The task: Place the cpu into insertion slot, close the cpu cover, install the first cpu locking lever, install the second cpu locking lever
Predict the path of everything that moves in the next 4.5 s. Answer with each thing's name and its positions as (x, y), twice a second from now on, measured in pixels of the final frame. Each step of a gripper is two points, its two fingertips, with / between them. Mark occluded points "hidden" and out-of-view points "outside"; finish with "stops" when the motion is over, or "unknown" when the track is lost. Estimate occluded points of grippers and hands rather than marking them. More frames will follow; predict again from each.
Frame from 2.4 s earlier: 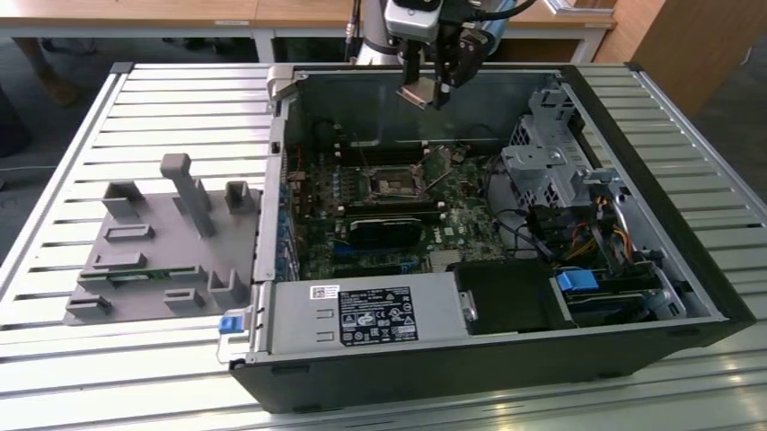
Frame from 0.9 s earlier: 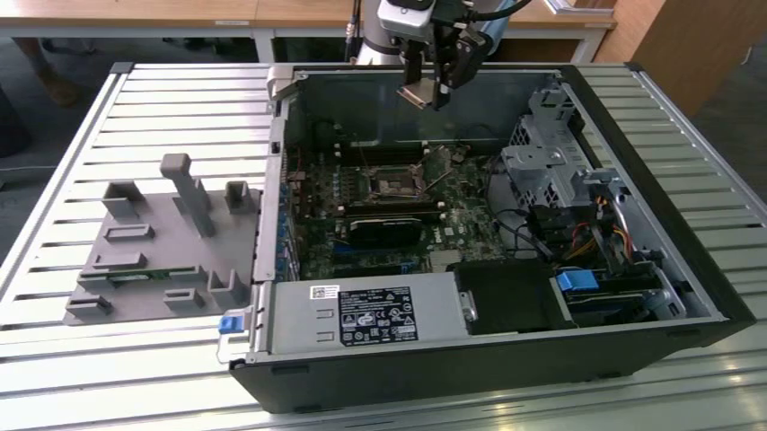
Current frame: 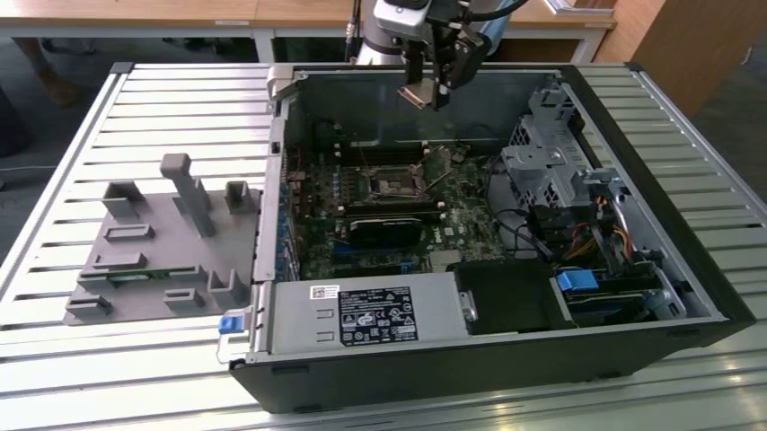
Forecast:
square silver CPU: (422, 92) (422, 92) (422, 93) (421, 95) (420, 97) (419, 99) (418, 102) (417, 106) stops
gripper: (437, 112)/(414, 92) (437, 113)/(415, 92) (436, 115)/(417, 93) (435, 117)/(418, 94) (432, 118)/(416, 96) (430, 121)/(416, 99) (429, 125)/(416, 102) (427, 129)/(415, 106) stops

